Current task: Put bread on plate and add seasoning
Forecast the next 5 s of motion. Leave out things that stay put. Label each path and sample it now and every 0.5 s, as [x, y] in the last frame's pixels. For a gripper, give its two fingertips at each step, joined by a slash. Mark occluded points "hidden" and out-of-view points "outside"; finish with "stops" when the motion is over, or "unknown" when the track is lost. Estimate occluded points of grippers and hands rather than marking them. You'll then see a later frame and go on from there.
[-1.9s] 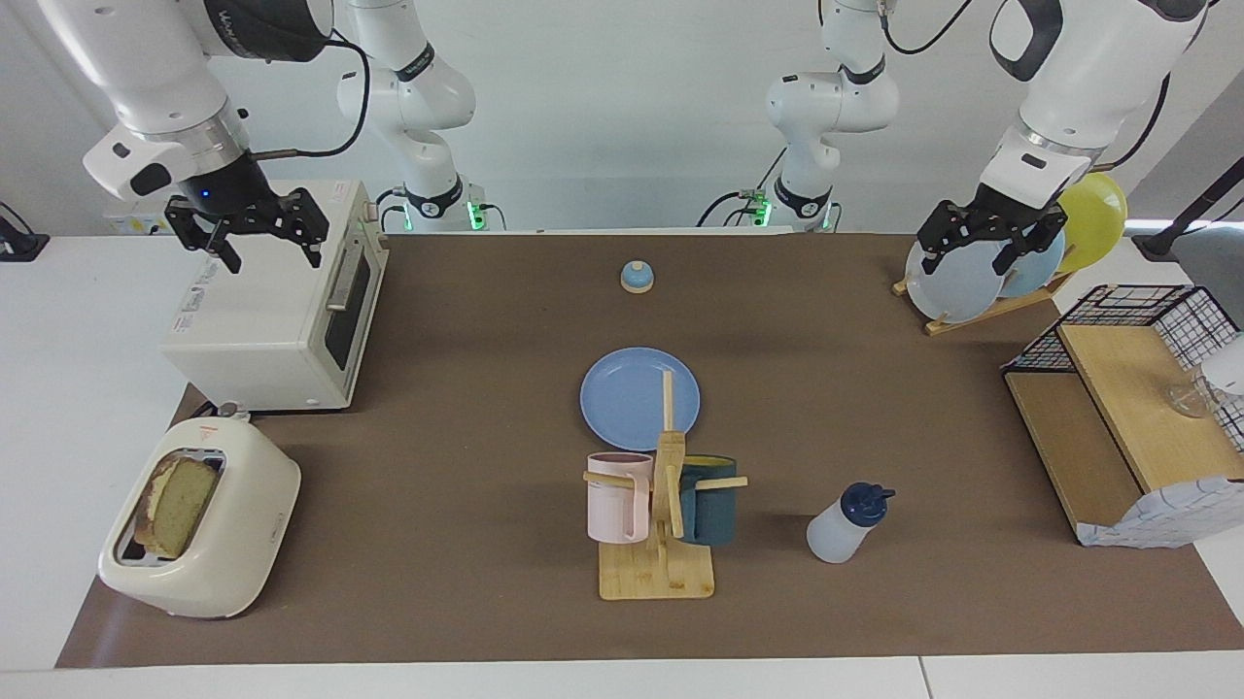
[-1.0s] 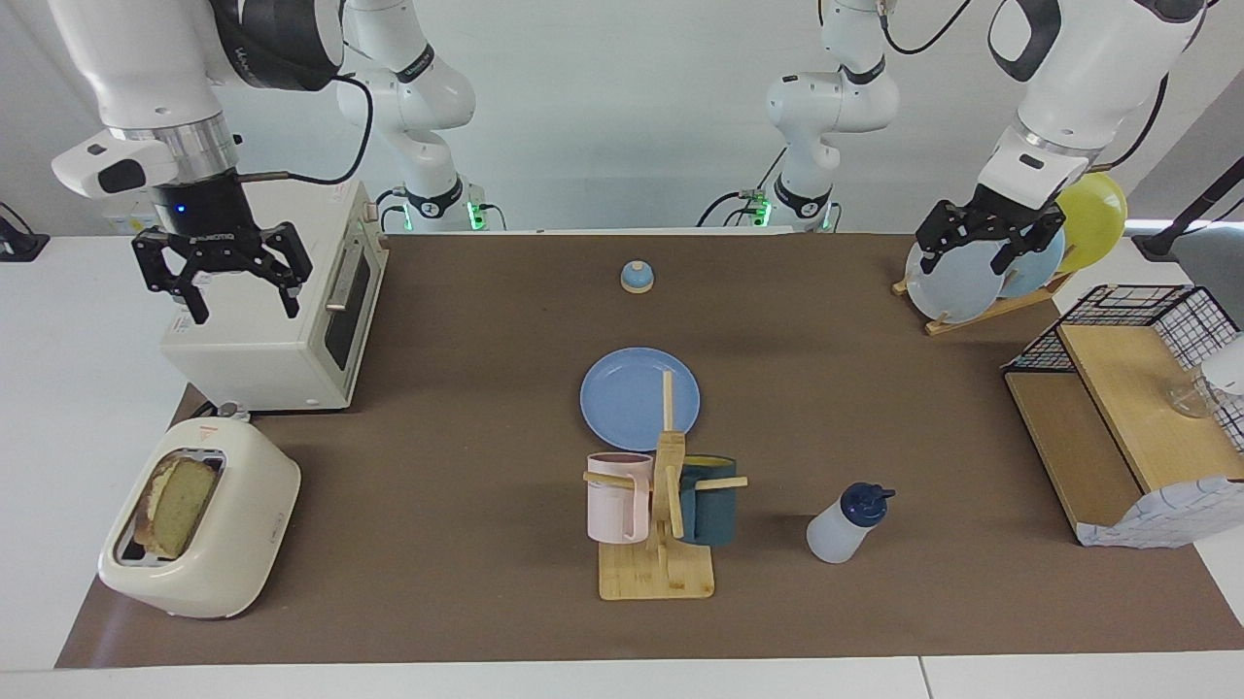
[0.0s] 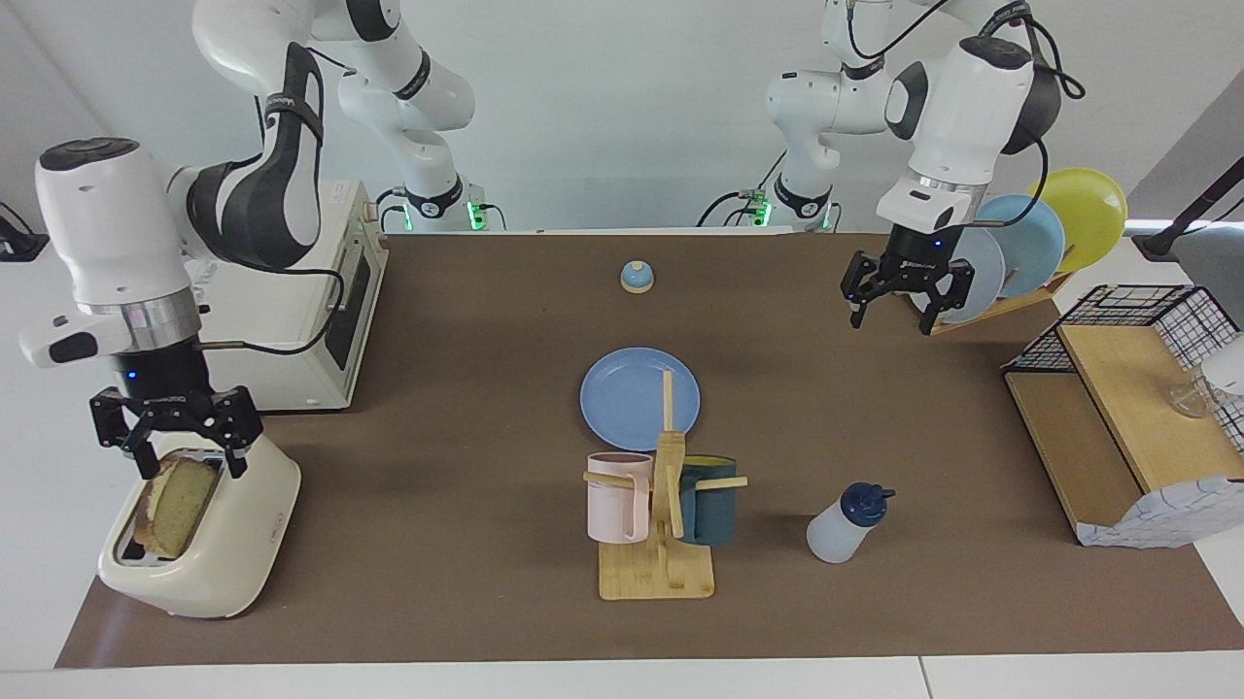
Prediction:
slice of bread: [175, 507] [175, 507] [175, 507] [171, 507] [211, 483] [460, 391] [624, 373] [668, 363] [642, 375] [627, 382] [619, 384]
seasoning bottle with blue cap: [846, 524] [846, 524] [846, 524] [846, 524] [846, 524] [846, 524] [846, 524] [846, 524] [849, 526] [860, 528] [875, 528]
robot's left gripper: [860, 325]/[924, 330] [812, 377]/[872, 384] [799, 442]/[855, 448] [807, 492]/[862, 490] [808, 516]/[867, 513] [816, 526]/[875, 523] [816, 531]/[875, 528] [815, 534]/[872, 531] [827, 540]/[862, 539] [841, 542]/[872, 540] [856, 545]/[886, 544]
robot's right gripper: [154, 476]/[237, 476] [134, 477]/[210, 480] [150, 489]/[196, 490] [158, 488]/[168, 488] [224, 423]/[232, 422] [458, 361]/[464, 360] [630, 347]/[635, 346] [650, 352]/[655, 351] [633, 356]/[637, 355] [608, 366]/[621, 363] [587, 364]/[640, 352]

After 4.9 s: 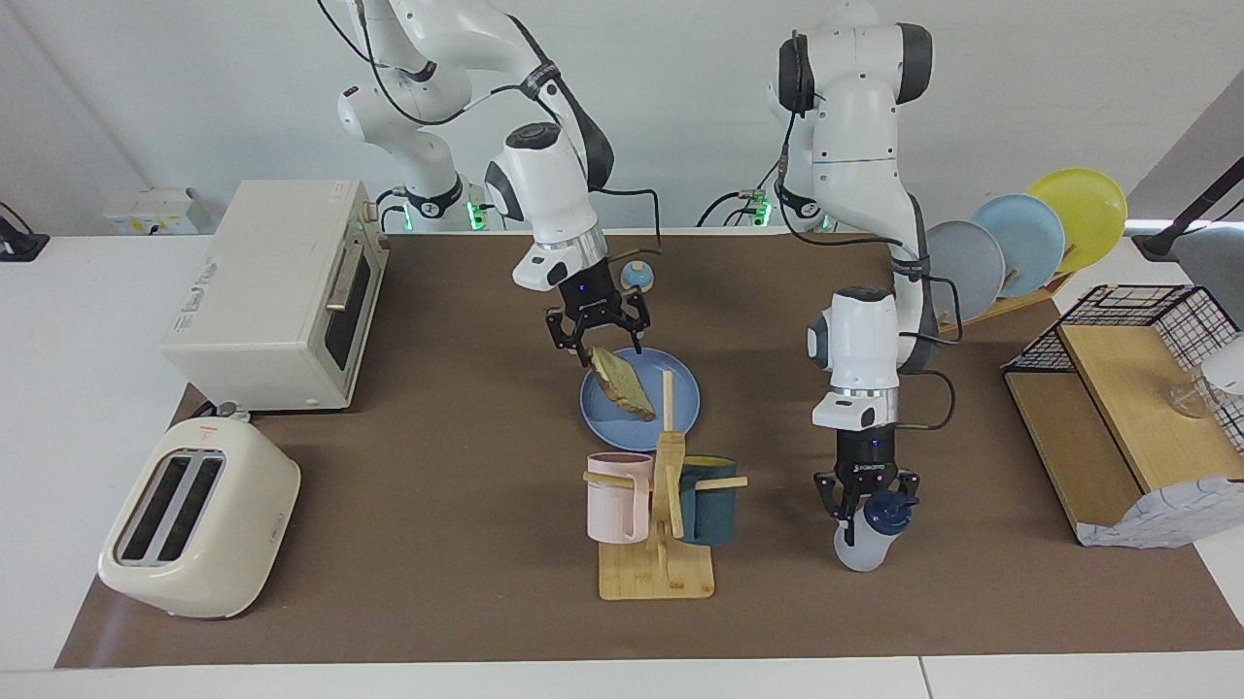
slice of bread: [622, 382] [606, 394] stops
seasoning bottle with blue cap: [873, 530] [887, 520] [882, 478] [847, 407] [808, 342] [779, 306] [756, 288] [741, 279] stops
robot's left gripper: [854, 545]/[884, 544] [871, 538]/[902, 537] [861, 492]/[894, 495] [829, 415]/[860, 426] [797, 342]/[821, 360] [776, 302]/[791, 324] [746, 284]/[758, 306] [739, 279]/[749, 303] stops
robot's right gripper: [590, 366]/[637, 355] [591, 352]/[650, 339] [601, 327]/[664, 316] [597, 318]/[660, 311] [597, 299]/[661, 290] [631, 259]/[679, 250] [684, 243]/[720, 234] [701, 250]/[728, 243] stops

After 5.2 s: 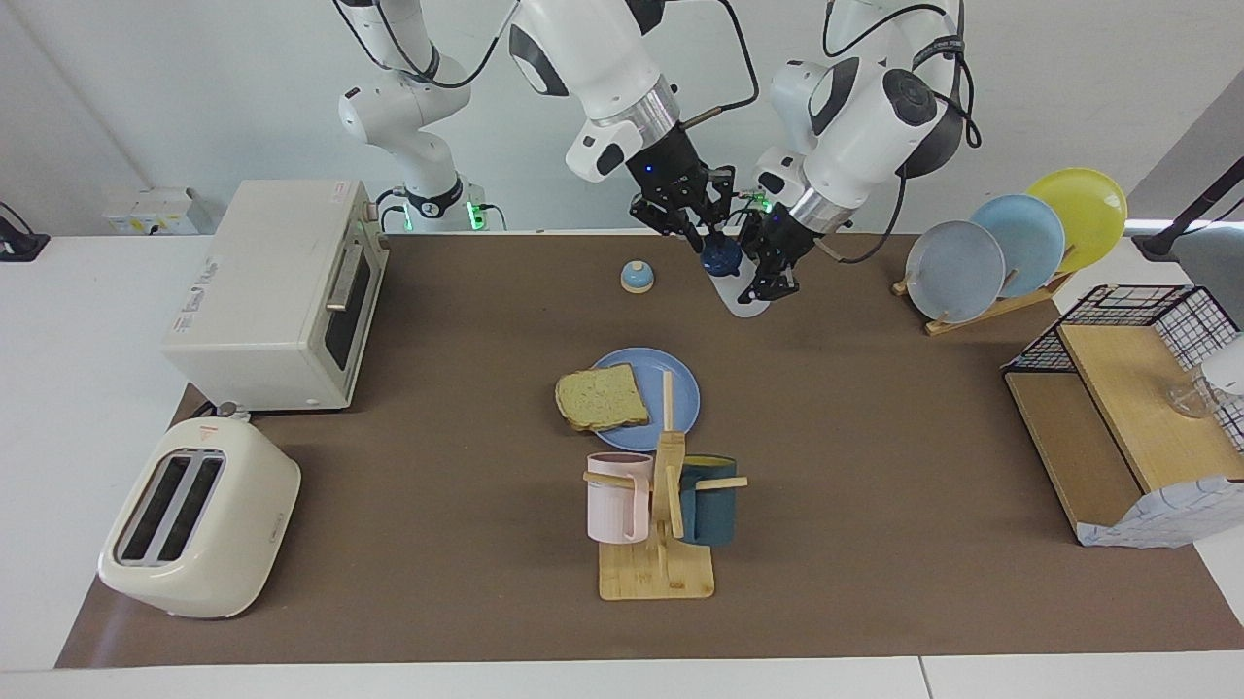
seasoning bottle with blue cap: [737, 278] [737, 278] [737, 278] [737, 274] [737, 274] [743, 278] [756, 292] [747, 318] [725, 345] [716, 351] [731, 336]
robot's left gripper: [735, 278]/[744, 301] [735, 278]/[744, 301] [734, 278]/[744, 301] [735, 275]/[745, 298] [733, 276]/[743, 299] [736, 278]/[746, 301] [759, 296]/[772, 317] [744, 328]/[756, 347] [737, 345]/[747, 363] [733, 347]/[740, 364] [752, 331]/[757, 348]
robot's right gripper: [702, 251]/[722, 246] [705, 246]/[717, 243] [706, 244]/[715, 242] [716, 236]/[724, 233] [716, 236]/[723, 234] [587, 285]/[634, 278] [348, 303]/[417, 303] [295, 256]/[364, 256] [279, 262]/[347, 264] [266, 245]/[334, 247] [267, 248]/[335, 249]

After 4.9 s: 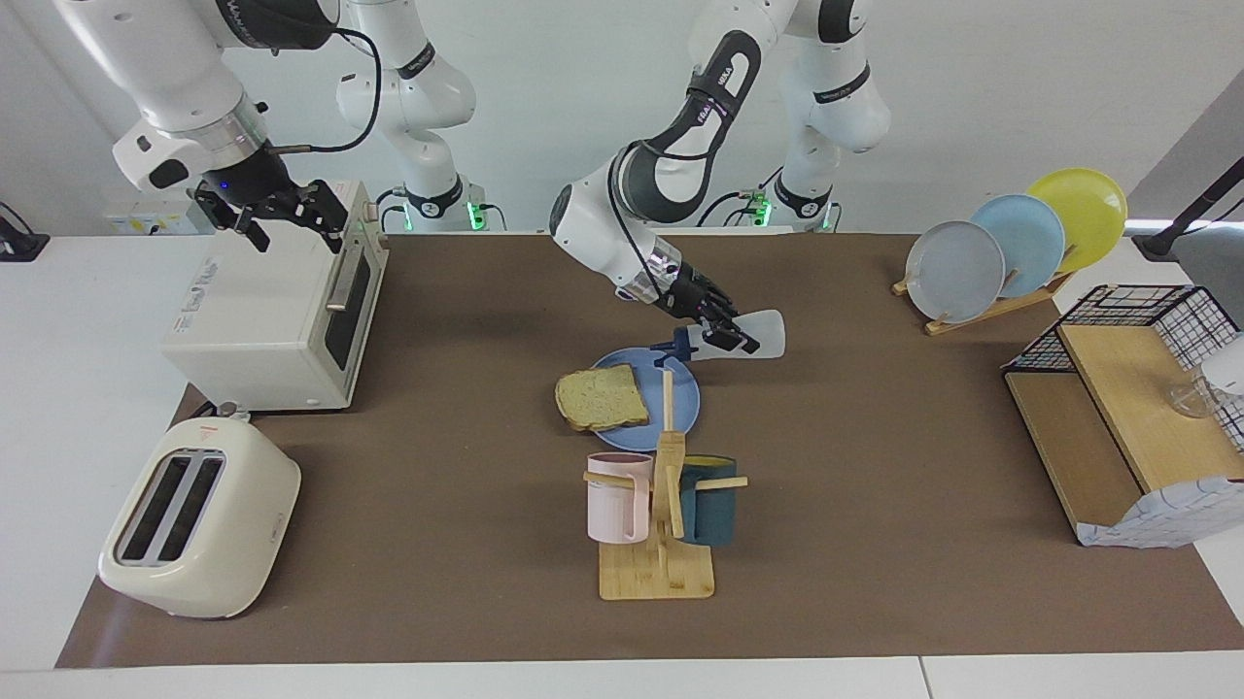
seasoning bottle with blue cap: [729, 338] [740, 327] [741, 326] [730, 325] [703, 314] [692, 310] [692, 311] [696, 315] [723, 329] [746, 338] [763, 327]
robot's left gripper: [749, 334]/[755, 350] [761, 322]/[766, 338] [751, 330]/[756, 346] [741, 323]/[743, 338] [720, 305]/[719, 318] [739, 312]/[736, 324] [756, 330]/[754, 344] [712, 305]/[706, 317] [747, 325]/[744, 339] [757, 333]/[756, 347] [772, 325]/[777, 339]

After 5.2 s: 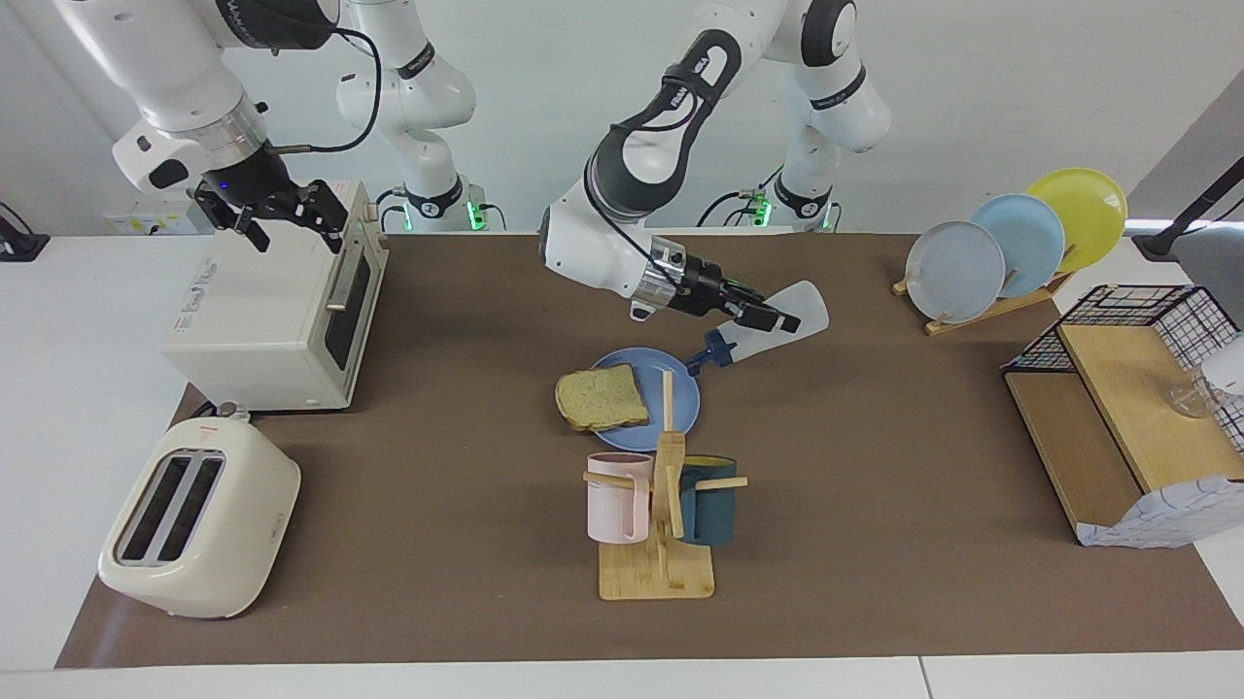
seasoning bottle with blue cap: [770, 322] [792, 317] [809, 347] [843, 401] [870, 439] [850, 475] [842, 492] [830, 500] stops
robot's left gripper: [786, 317]/[797, 327] [800, 315]/[824, 321] [805, 348]/[836, 351] [828, 418]/[864, 418] [853, 455]/[888, 456] [826, 494]/[858, 497] [823, 510]/[854, 513] [811, 515]/[841, 518] [810, 515]/[839, 518] [811, 517]/[837, 519] [794, 508]/[854, 513]

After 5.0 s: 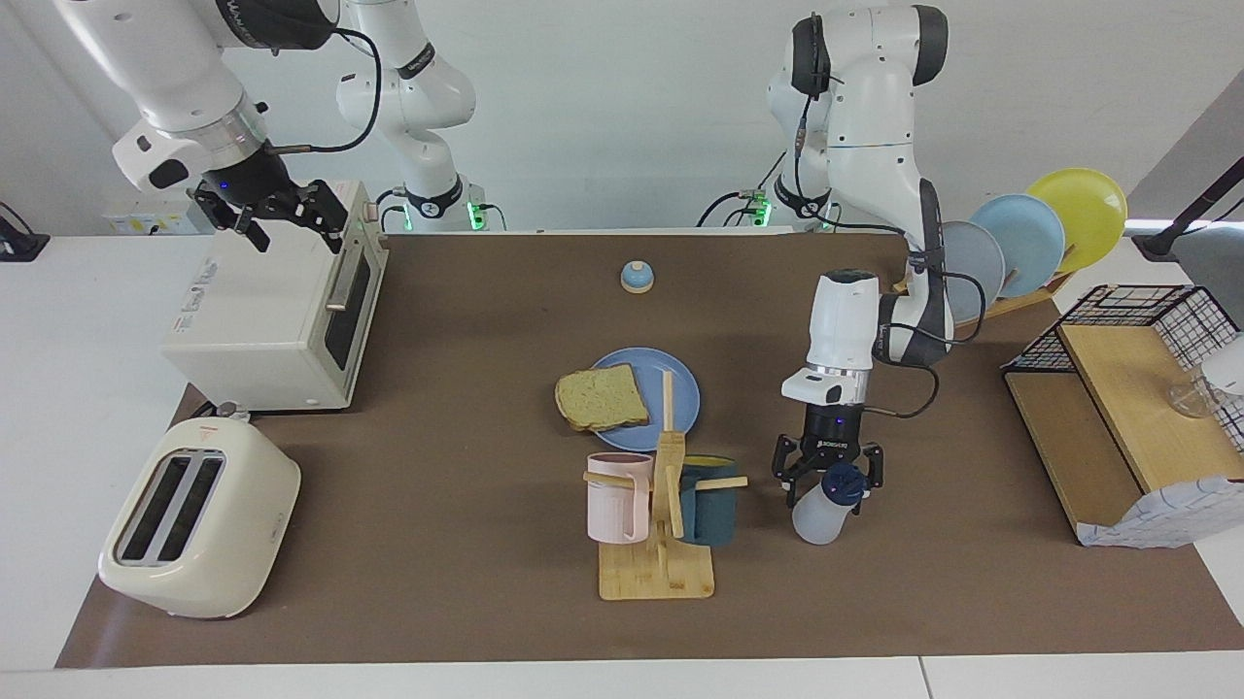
robot's left gripper: [794, 508]/[854, 513] [793, 502]/[851, 506] [760, 454]/[817, 461] [734, 430]/[792, 433] [748, 395]/[807, 389] [878, 315]/[943, 311] [967, 273]/[1031, 273] [961, 274]/[1026, 274] [956, 273]/[1022, 274] [955, 270]/[1021, 270] [959, 262]/[1026, 263]

